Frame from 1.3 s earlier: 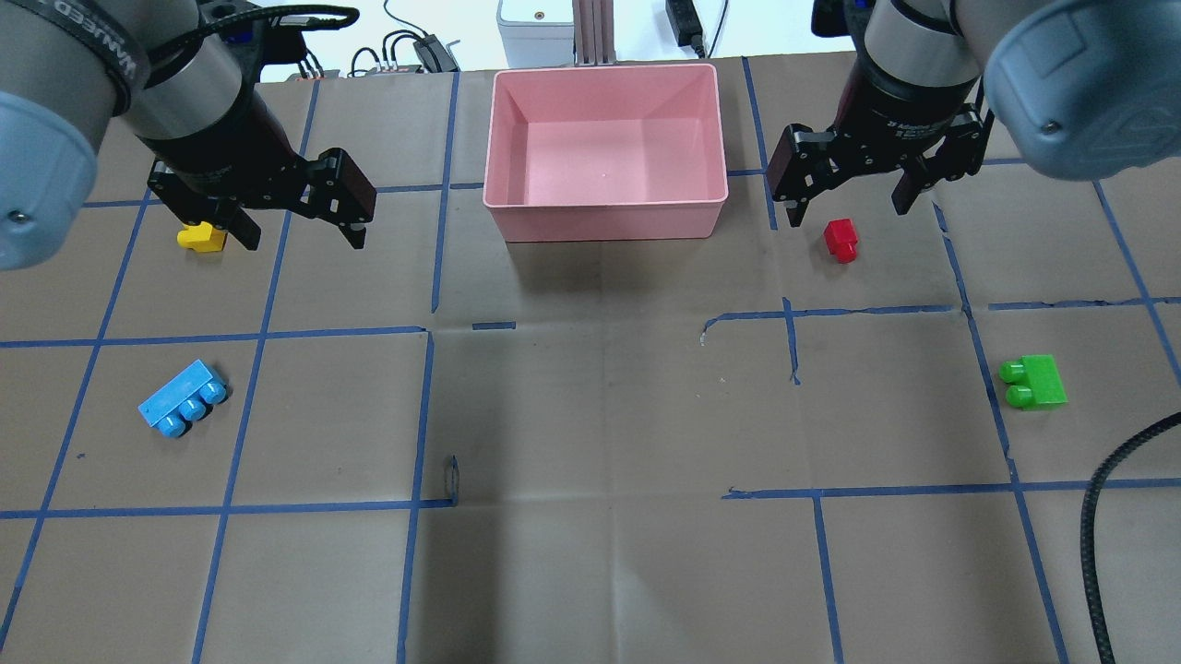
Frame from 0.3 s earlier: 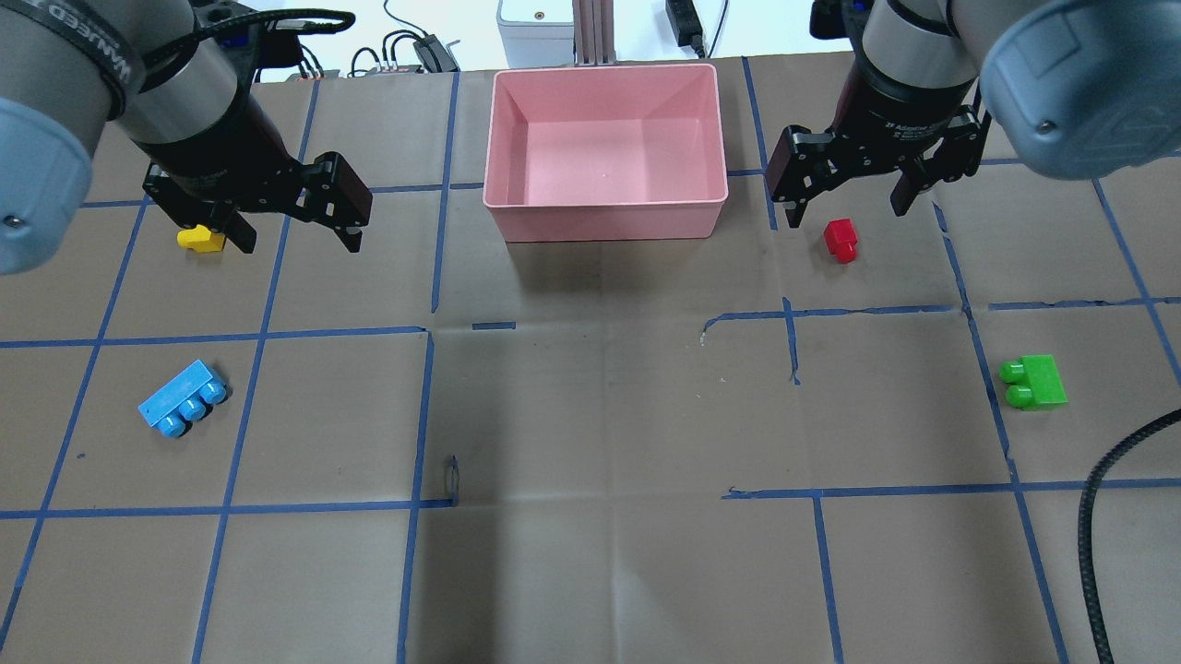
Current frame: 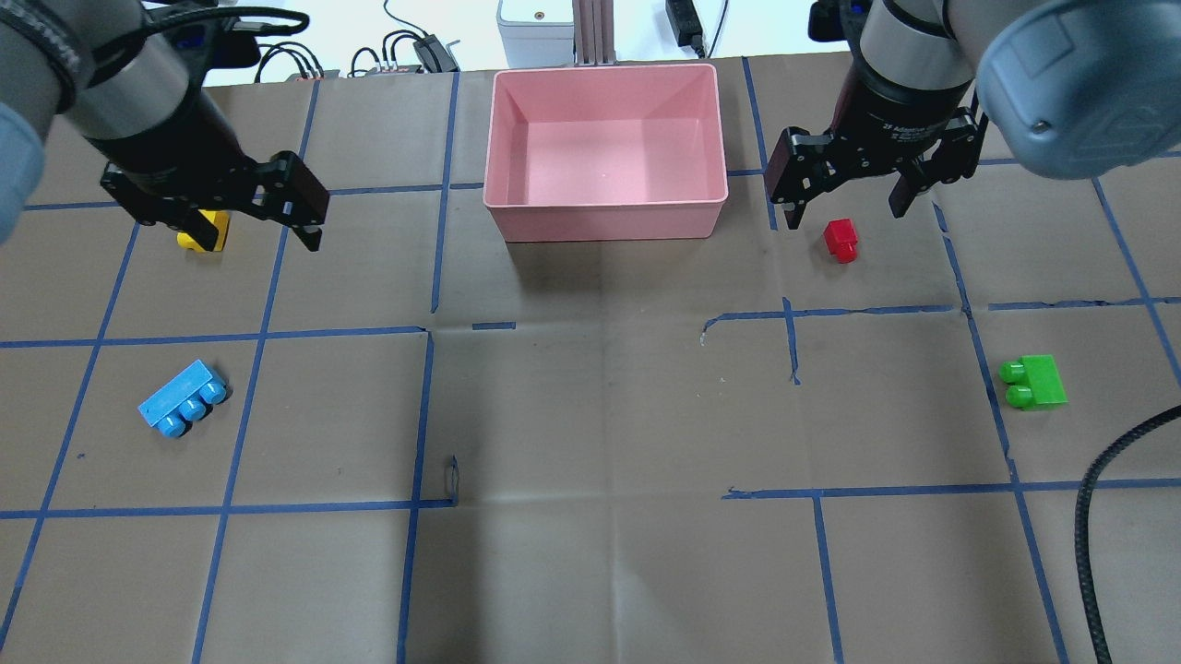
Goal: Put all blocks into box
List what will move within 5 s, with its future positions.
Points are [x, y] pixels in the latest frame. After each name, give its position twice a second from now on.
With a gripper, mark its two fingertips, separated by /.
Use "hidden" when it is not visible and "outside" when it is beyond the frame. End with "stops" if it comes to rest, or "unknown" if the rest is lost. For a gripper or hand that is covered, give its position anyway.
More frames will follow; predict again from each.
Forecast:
blue block: [183, 398] [183, 398] [183, 398] [183, 398] [183, 398] [183, 398] [183, 398] [183, 398] [183, 398] [184, 400] [157, 370]
green block: [1033, 382] [1033, 382] [1033, 382] [1033, 382] [1033, 382] [1033, 382] [1033, 382] [1033, 382] [1035, 384] [1061, 362] [1031, 263]
robot's left gripper: [216, 243]/[311, 242] [26, 260]/[116, 261] outside/[15, 328] [26, 281]/[56, 334] [98, 305]/[124, 358] [163, 336]/[192, 381] [189, 371]/[220, 412] [185, 387]/[215, 425] [185, 385]/[212, 419] [187, 384]/[214, 418] [185, 383]/[205, 409]
robot's right gripper: [793, 221]/[889, 212] [799, 230]/[892, 219] [945, 204]/[1033, 187] [1048, 236]/[1132, 225] [1036, 320]/[1114, 315] [1007, 357]/[1080, 352] [1003, 362]/[1073, 357] [997, 365]/[1066, 361] [993, 377]/[1056, 374] [1009, 374]/[1054, 369] [1066, 278]/[1116, 266]

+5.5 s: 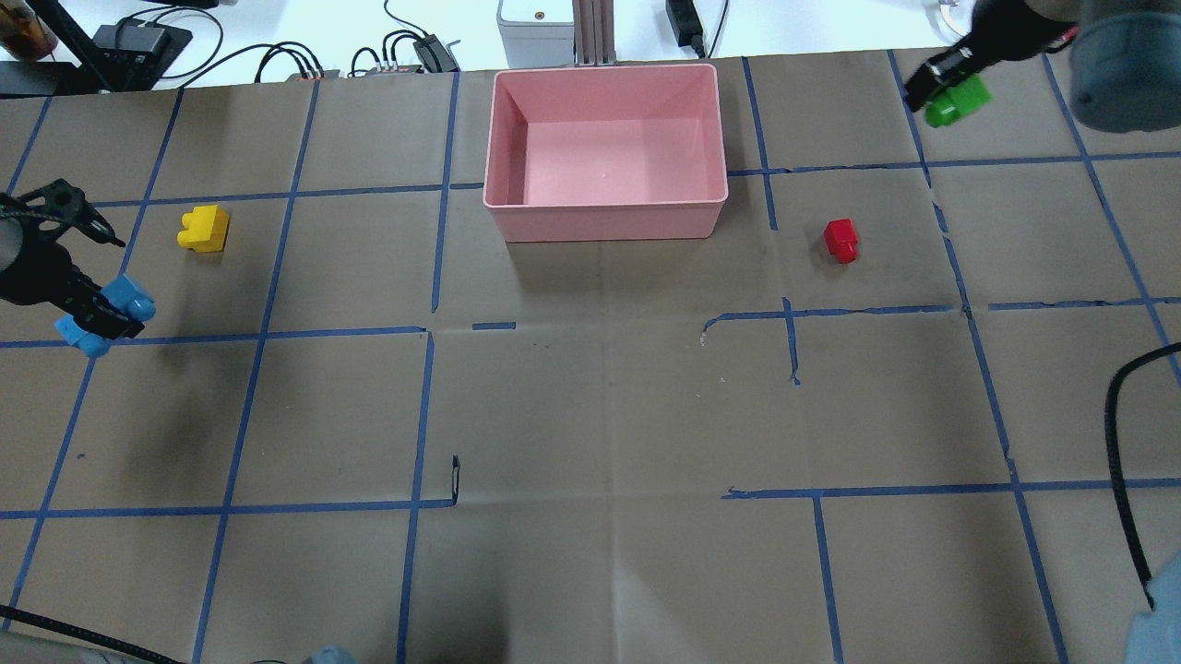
blue block: [105, 315] [67, 207] [186, 148] [347, 110] [471, 118] [565, 125] [579, 144] [554, 172] [544, 183] stops
green block: [954, 98] [700, 59] [609, 84] [611, 164] stops
robot's left gripper: [111, 302]/[138, 328] [71, 202]/[109, 216] [176, 143]/[220, 145] [333, 111]/[380, 105] [449, 126]/[495, 117] [555, 122]/[597, 112] [576, 131]/[616, 121] [542, 92]/[607, 76] [382, 47]/[458, 33] [218, 82]/[294, 76] [97, 119]/[167, 114]
robot's right gripper: [903, 99]/[947, 75] [662, 60]/[700, 46] [579, 83]/[617, 72] [588, 79]/[645, 61] [738, 71]/[800, 48] [809, 126]/[872, 105] [834, 211]/[896, 196] [826, 242]/[888, 233] [817, 239]/[877, 231] [817, 242]/[860, 236] [825, 244]/[848, 241]

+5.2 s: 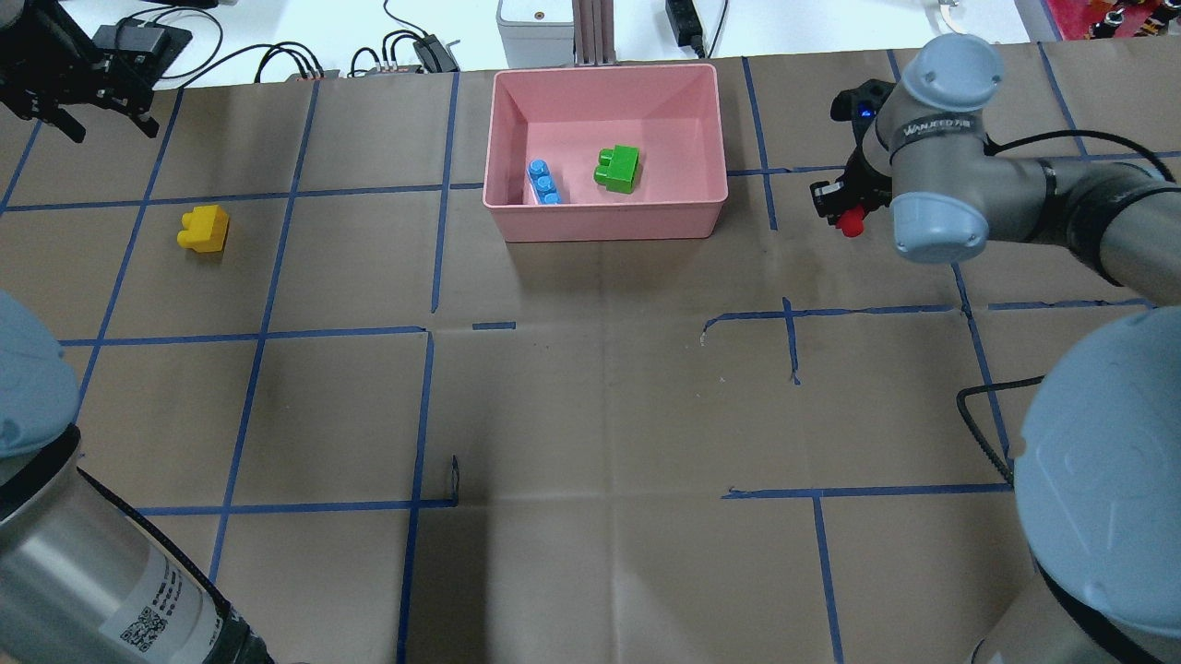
red block: [851, 216] [803, 106] [657, 107] [620, 124] [605, 136] [596, 131] stops
yellow block: [205, 229] [205, 229] [205, 229] [205, 229] [204, 229] [200, 226] [196, 196] [209, 115] [357, 75] [483, 106] [539, 129]
robot's left gripper: [83, 137]/[151, 132] [123, 178]/[183, 172] [156, 218]/[212, 210] [174, 239]/[227, 233] [180, 239]/[225, 235] [184, 235]/[218, 232] [159, 208]/[196, 206] [147, 113]/[190, 113] [332, 81]/[379, 78] [489, 116]/[534, 108] [524, 137]/[567, 131]
robot's right gripper: [831, 215]/[854, 212] [783, 115]/[809, 113] [637, 107]/[661, 108] [602, 100]/[627, 99] [587, 74]/[648, 72] [641, 57]/[712, 54] [743, 47]/[839, 35] [782, 79]/[887, 63] [806, 220]/[910, 203] [814, 284]/[917, 270] [830, 239]/[936, 226]

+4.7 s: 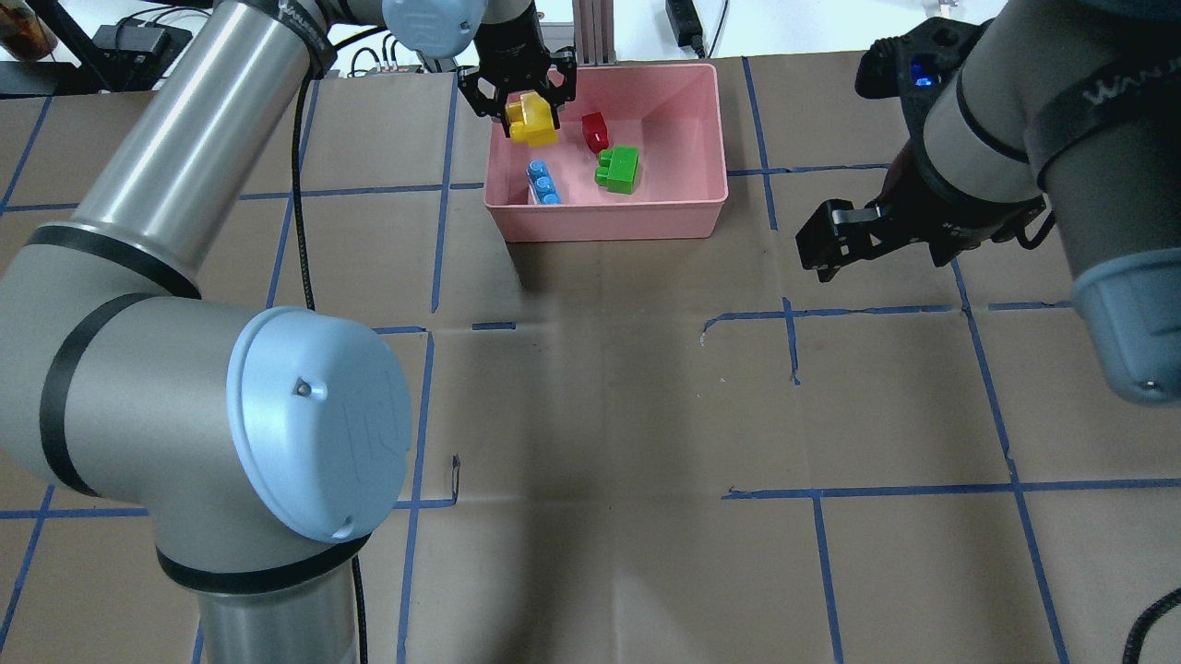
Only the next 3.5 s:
yellow block: [531, 120] [545, 135] [558, 150] stops
robot's left gripper: [508, 128]/[551, 121] [526, 135]/[581, 128] [472, 89]/[543, 84] [330, 92]/[414, 96] [251, 176]/[341, 185] [271, 190]/[361, 198] [271, 176]/[361, 183] [260, 175]/[352, 184]
robot's right gripper: [823, 270]/[927, 257] [830, 231]/[937, 218] [828, 220]/[935, 208] [825, 197]/[931, 184] stops

